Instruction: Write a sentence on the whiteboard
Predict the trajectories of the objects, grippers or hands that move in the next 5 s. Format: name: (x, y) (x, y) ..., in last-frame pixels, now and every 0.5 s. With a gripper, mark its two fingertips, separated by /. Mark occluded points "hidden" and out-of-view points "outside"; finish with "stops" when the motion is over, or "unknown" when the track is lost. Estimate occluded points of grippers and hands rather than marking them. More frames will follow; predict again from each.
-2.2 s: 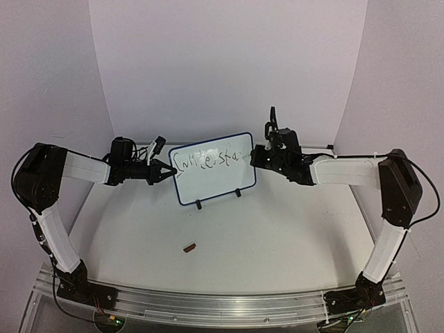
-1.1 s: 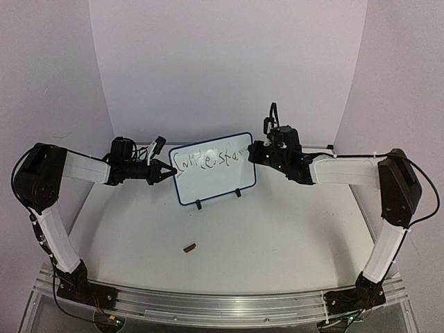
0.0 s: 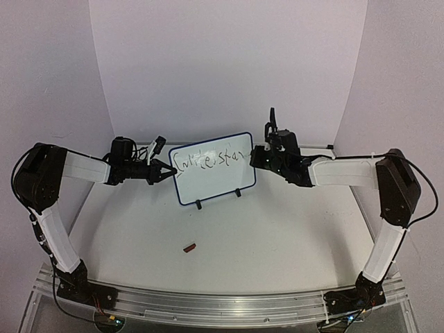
white marker pen: (252, 154) (254, 152) (254, 145) (253, 148) (251, 153) (250, 157) (248, 159) (238, 163) (226, 166) (214, 171) (201, 177)
right gripper: (251, 152)/(251, 156) (254, 149)/(254, 154) (254, 143)/(254, 147) (253, 146)/(253, 150) (251, 151)/(251, 155) (249, 155)/(249, 159) (248, 157)/(248, 162) (238, 160)/(238, 165) (226, 164)/(226, 168) (213, 169)/(214, 173) (200, 175)/(201, 179)

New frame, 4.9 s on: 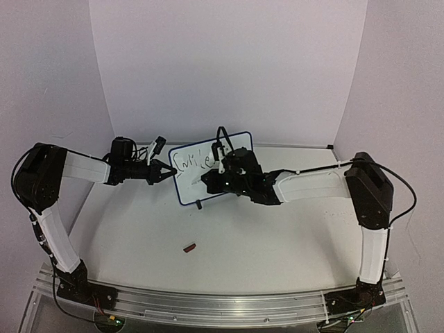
white marker pen: (202, 178) (199, 176) (199, 179) (199, 186) (200, 190) (202, 190) (203, 189) (204, 188) (205, 188) (207, 189) (208, 184)
right gripper: (201, 176)/(202, 180) (198, 174)/(199, 178) (197, 178)/(198, 182) (197, 185)/(198, 189) (199, 188)/(200, 193) (201, 188)/(202, 192) (202, 187)/(203, 191) (203, 186)/(204, 191) (204, 186)/(205, 191) (205, 187)/(206, 191) (207, 182)/(207, 186)

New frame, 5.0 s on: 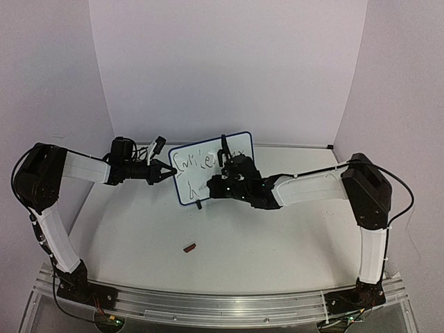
white marker pen: (208, 184) (208, 182) (209, 180) (206, 181) (207, 182) (208, 182) (209, 182) (209, 180) (210, 175) (211, 171) (216, 171)
right gripper: (207, 182)/(207, 186) (207, 180)/(208, 184) (207, 178)/(208, 182) (205, 179)/(205, 183) (206, 180)/(207, 185) (207, 180)/(208, 184) (208, 180)/(209, 184) (208, 177)/(209, 182) (209, 173)/(209, 177) (210, 169)/(211, 173) (214, 169)/(215, 173)

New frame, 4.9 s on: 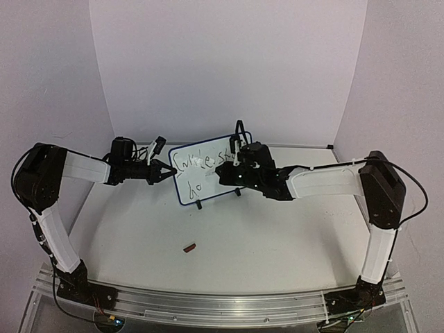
white marker pen: (216, 171) (211, 175) (212, 178) (212, 177) (212, 175) (211, 173) (211, 174) (213, 175) (216, 180) (213, 178) (213, 178)
right gripper: (215, 169)/(216, 173) (210, 173)/(211, 177) (211, 176)/(212, 180) (211, 175)/(212, 180) (211, 173)/(211, 178) (210, 171)/(211, 176) (210, 172)/(211, 176) (212, 173)/(213, 177) (216, 178)/(216, 182) (212, 176)/(212, 180) (212, 176)/(213, 180)

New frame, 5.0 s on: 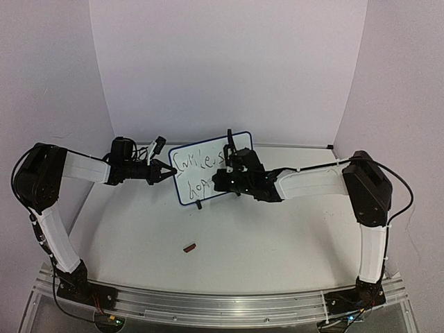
white marker pen: (213, 178) (216, 182) (216, 178) (219, 177) (222, 176) (222, 174) (222, 177) (223, 178) (223, 176) stops
right gripper: (212, 176)/(213, 180) (216, 180)/(216, 184) (216, 176)/(216, 181) (218, 175)/(218, 179) (221, 175)/(222, 179) (221, 172)/(221, 176) (221, 175)/(222, 179) (222, 176)/(223, 180) (222, 174)/(223, 178) stops

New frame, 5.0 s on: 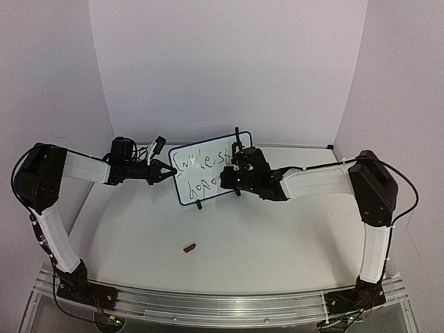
white marker pen: (221, 175) (221, 182) (224, 183) (231, 170) (229, 165) (227, 168) (226, 177) (226, 186) (226, 183) (225, 176) (225, 176)
right gripper: (220, 173)/(221, 178) (220, 180)/(221, 184) (223, 181)/(224, 185) (229, 168)/(230, 172) (228, 163)/(229, 168) (226, 166)/(227, 170) (225, 175)/(226, 179) (225, 184)/(226, 188) (225, 181)/(226, 185) (224, 174)/(225, 178) (224, 174)/(225, 178)

